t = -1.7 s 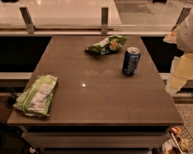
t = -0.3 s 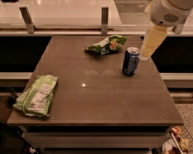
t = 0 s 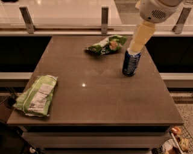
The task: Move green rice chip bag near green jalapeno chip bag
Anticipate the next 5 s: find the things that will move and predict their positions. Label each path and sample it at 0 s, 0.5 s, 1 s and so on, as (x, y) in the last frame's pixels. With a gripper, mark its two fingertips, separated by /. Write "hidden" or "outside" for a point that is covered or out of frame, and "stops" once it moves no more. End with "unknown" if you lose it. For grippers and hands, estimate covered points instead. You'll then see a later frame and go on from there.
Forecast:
green rice chip bag: (107, 45) (107, 45) (107, 45) (107, 45) (107, 45) (108, 45) (109, 44) (110, 44) stops
robot gripper: (132, 53)/(136, 6) (119, 55)/(125, 12) (112, 56)/(119, 16) (109, 57)/(115, 19) (106, 57)/(111, 22) (102, 58)/(109, 25) (99, 60)/(106, 28) (97, 60)/(105, 31) (97, 59)/(106, 31) (99, 55)/(106, 35) (101, 51)/(105, 40)

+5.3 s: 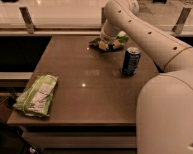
green rice chip bag: (110, 43) (110, 42) (112, 38) (112, 32) (110, 25) (111, 24) (112, 27) (108, 32) (98, 38) (90, 52) (82, 67)
robot gripper: (102, 49)/(104, 42) (103, 48)/(105, 41) (103, 42)/(105, 35) (103, 35)/(105, 29) (101, 29)/(103, 23) (101, 29)/(103, 23) (100, 32)/(103, 25) (96, 36)/(98, 29) (88, 43)/(90, 35) (77, 57)/(79, 49) (66, 72)/(68, 63)

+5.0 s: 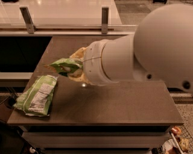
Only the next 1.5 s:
green rice chip bag: (82, 67) (76, 67) (72, 78) (68, 89)
robot gripper: (66, 72)/(68, 63) (61, 72)/(62, 63) (59, 77)/(59, 57) (57, 83)/(57, 51)

